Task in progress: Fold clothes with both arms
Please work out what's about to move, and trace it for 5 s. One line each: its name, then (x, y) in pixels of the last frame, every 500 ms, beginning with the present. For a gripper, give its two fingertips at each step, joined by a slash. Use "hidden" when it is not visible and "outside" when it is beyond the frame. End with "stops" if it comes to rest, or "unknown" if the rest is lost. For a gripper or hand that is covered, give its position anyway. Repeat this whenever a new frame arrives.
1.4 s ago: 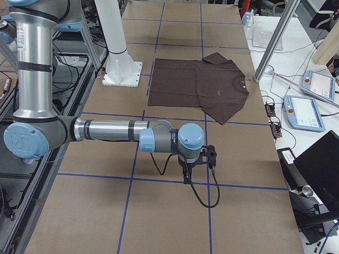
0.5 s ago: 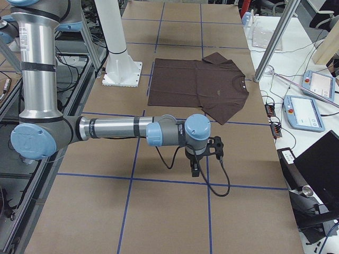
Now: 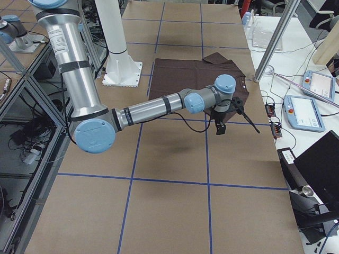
robot's right gripper: (213, 119)/(218, 133) (222, 114)/(226, 127) (221, 115)/(225, 127) (220, 117)/(224, 128) (220, 117)/(223, 128) (221, 118)/(223, 127) (221, 119)/(223, 125) (223, 120)/(223, 120) (224, 107)/(224, 107) (223, 91)/(223, 91) (222, 86)/(222, 86)

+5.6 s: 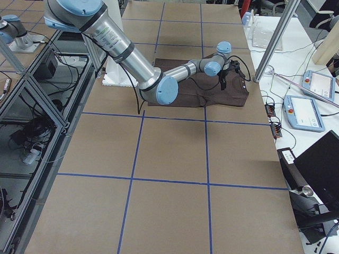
robot's left gripper: outside/(207, 3) (211, 23)/(210, 28) (215, 42)/(216, 47) (217, 48)/(219, 53) (218, 49)/(219, 54) (217, 50)/(218, 55) (217, 51)/(218, 55) (217, 52)/(218, 55) (218, 53)/(218, 53) (220, 53)/(220, 54) (219, 64)/(219, 64)
robot's right gripper: (220, 81)/(222, 90) (211, 84)/(212, 94) (207, 84)/(207, 95) stops

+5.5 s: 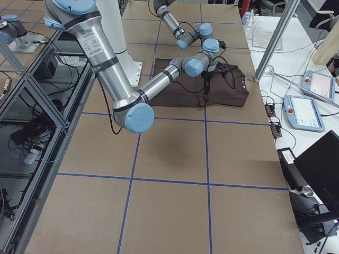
robot's left gripper: (216, 70)/(216, 70) (215, 71)/(215, 72) (216, 72)/(216, 72) (213, 69)/(215, 72) (203, 58)/(205, 63) (192, 44)/(192, 49) (191, 42)/(191, 46) stops
robot's right gripper: (205, 83)/(206, 94) (205, 84)/(206, 95) (205, 84)/(206, 95) (205, 85)/(205, 96) (194, 85)/(193, 96) (169, 87)/(166, 98) (155, 99)/(152, 110) (154, 98)/(151, 108) (153, 98)/(150, 108) (151, 100)/(149, 107) (151, 101)/(149, 106)

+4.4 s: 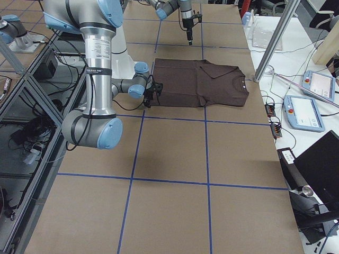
robot's left gripper: (191, 41)/(190, 45) (191, 41)/(191, 45) (191, 41)/(191, 45) (189, 41)/(189, 46) (168, 49)/(169, 54) (158, 55)/(160, 60) (157, 57)/(160, 62) stops
robot's right gripper: (152, 99)/(149, 108) (151, 101)/(149, 107) (149, 102)/(149, 103) (149, 98)/(149, 98) (152, 93)/(152, 93) (153, 92)/(153, 92) (153, 90)/(153, 91) stops

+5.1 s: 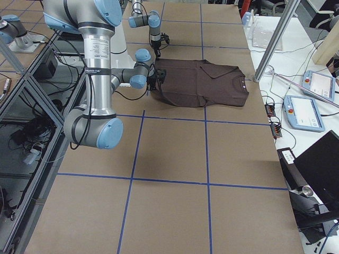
dark brown T-shirt: (198, 84) (193, 81) (187, 79) (185, 79) (184, 81) (184, 82) (191, 83) (193, 82) (195, 82) stops
robot's left gripper: (157, 59)/(158, 60) (157, 57)/(157, 57) (150, 50)/(150, 50) (142, 47)/(142, 47) (143, 44)/(143, 44) (158, 42)/(158, 42) (177, 44)/(177, 44) (193, 46)/(193, 46) (202, 49)/(202, 49) (205, 52)/(205, 53) (206, 54)/(206, 54)
robot's right gripper: (154, 89)/(154, 90) (154, 90)/(154, 90) (146, 86)/(146, 87) (130, 82)/(130, 83) (134, 79)/(134, 80) (161, 79)/(161, 79) (186, 84)/(186, 85) (199, 88)/(199, 88) (207, 91)/(207, 91) (212, 93)/(211, 93) (212, 94)/(212, 94)

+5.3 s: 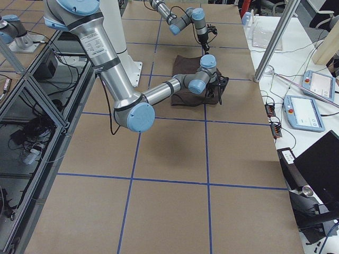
dark brown T-shirt: (196, 82) (196, 83) (196, 83) (196, 83) (196, 83) (192, 85) (185, 87) (178, 89) (173, 91) (169, 92) (165, 94)
robot's left gripper: (206, 55)/(206, 55) (206, 54)/(207, 55) (204, 50)/(208, 55) (204, 49)/(208, 53) (203, 49)/(207, 54) (203, 49)/(207, 54) (203, 49)/(207, 54) (203, 48)/(207, 53) (203, 48)/(206, 53) (189, 53)/(193, 57) (172, 60)/(176, 65)
robot's right gripper: (212, 95)/(212, 95) (212, 95)/(211, 96) (206, 86)/(203, 95) (187, 93)/(183, 104) (178, 97)/(174, 108) (174, 99)/(173, 104) (171, 103)/(171, 103) (151, 100)/(151, 100) (127, 98)/(127, 98) (142, 84)/(139, 92) (163, 77)/(159, 89)

